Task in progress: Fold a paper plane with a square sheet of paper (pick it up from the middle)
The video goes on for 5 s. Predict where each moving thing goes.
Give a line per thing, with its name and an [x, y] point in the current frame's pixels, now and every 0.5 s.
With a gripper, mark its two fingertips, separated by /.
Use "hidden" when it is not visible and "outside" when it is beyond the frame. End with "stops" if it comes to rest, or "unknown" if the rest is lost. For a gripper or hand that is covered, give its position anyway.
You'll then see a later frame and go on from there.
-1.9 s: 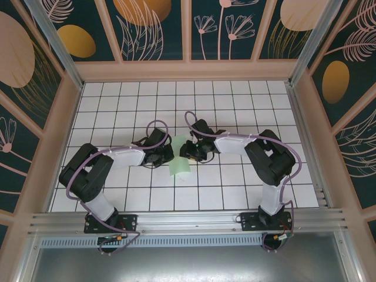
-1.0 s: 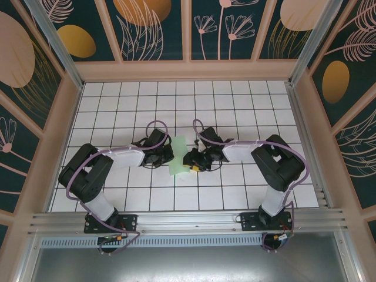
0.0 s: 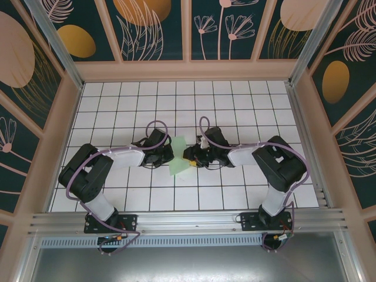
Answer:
robot's left gripper: [170, 157]/[171, 157] [170, 157]/[171, 157] [169, 154]/[170, 154] [167, 151]/[168, 151] [168, 152]/[168, 152] [167, 145]/[167, 145] stops
robot's right gripper: [182, 157]/[186, 161] [188, 164]/[190, 165] [190, 166]/[190, 166] [188, 164]/[188, 164] [177, 156]/[177, 156] [175, 158]/[175, 158] [175, 157]/[175, 158] [174, 157]/[174, 157] stops

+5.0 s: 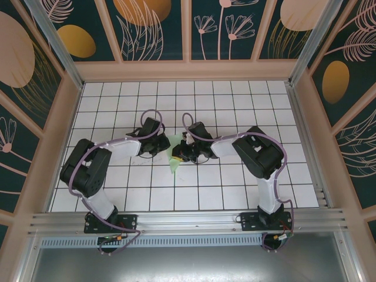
robot's left gripper: [165, 145]/[167, 144] [156, 144]/[159, 142] [169, 151]/[169, 151] [169, 156]/[170, 156] [170, 157]/[170, 157] [170, 156]/[171, 156] [175, 148]/[176, 147] [179, 162]/[179, 162] stops
robot's right gripper: [172, 156]/[174, 157] [169, 154]/[173, 157] [174, 157]/[174, 157] [174, 157]/[174, 157] [176, 154]/[176, 154] [180, 154]/[181, 154] stops

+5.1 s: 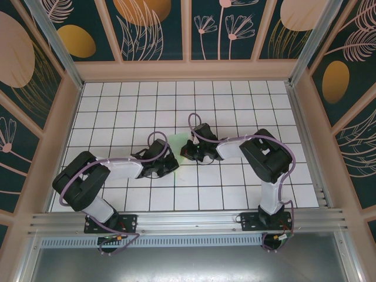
robot's right gripper: [182, 154]/[182, 155] [186, 151]/[186, 151] [181, 155]/[182, 155] [185, 155]/[185, 156] [200, 140]/[201, 140] [185, 154]/[185, 154] [185, 154]/[186, 154] [186, 153]/[186, 154] [185, 151]/[186, 151] [182, 156]/[182, 156] [198, 145]/[198, 145]

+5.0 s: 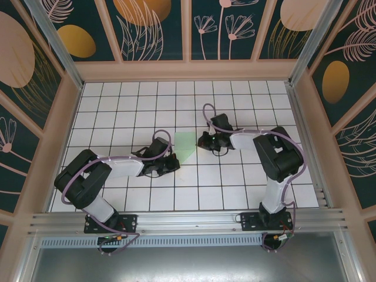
light green paper sheet: [184, 147] [184, 147] [184, 147] [184, 147] [184, 147] [184, 147] [184, 147] [184, 147] [184, 146] [190, 144] [199, 143]
robot's left gripper: [178, 167]/[178, 167] [175, 152]/[181, 150] [178, 151]/[179, 151] [175, 155]/[176, 155] [175, 156]/[175, 155] [175, 156]/[175, 156] [175, 156]/[175, 156] [175, 156]/[176, 156] [169, 151]/[173, 149] [156, 140]/[171, 134] [164, 136]/[180, 137]
robot's right gripper: [199, 145]/[199, 145] [197, 141]/[202, 145] [194, 145]/[199, 149] [191, 147]/[196, 150] [188, 148]/[194, 151] [190, 148]/[195, 151] [190, 147]/[196, 151] [187, 147]/[191, 150] [185, 151]/[187, 152] [192, 139]/[193, 139] [200, 140]/[200, 140]

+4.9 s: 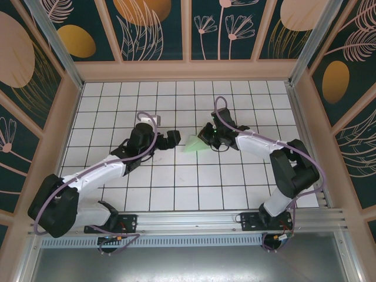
light green paper sheet: [198, 143] [201, 145] [203, 146] [203, 147] [204, 146] [205, 147] [205, 147] [203, 148] stops
robot's left gripper: [160, 134]/[178, 133] [177, 142]/[191, 150] [189, 147]/[198, 155] [193, 150]/[198, 155] [195, 151]/[198, 155] [197, 153]/[199, 154] [196, 154]/[197, 154] [196, 153]/[197, 154] [196, 155]/[198, 155] [197, 155]/[200, 155] [191, 150]/[195, 149]
robot's right gripper: [200, 137]/[200, 137] [201, 148]/[202, 148] [203, 148]/[203, 148] [202, 150]/[202, 150] [200, 149]/[201, 150] [208, 137]/[214, 145] [208, 142]/[214, 147] [202, 145]/[207, 149] [201, 146]/[206, 150] stops

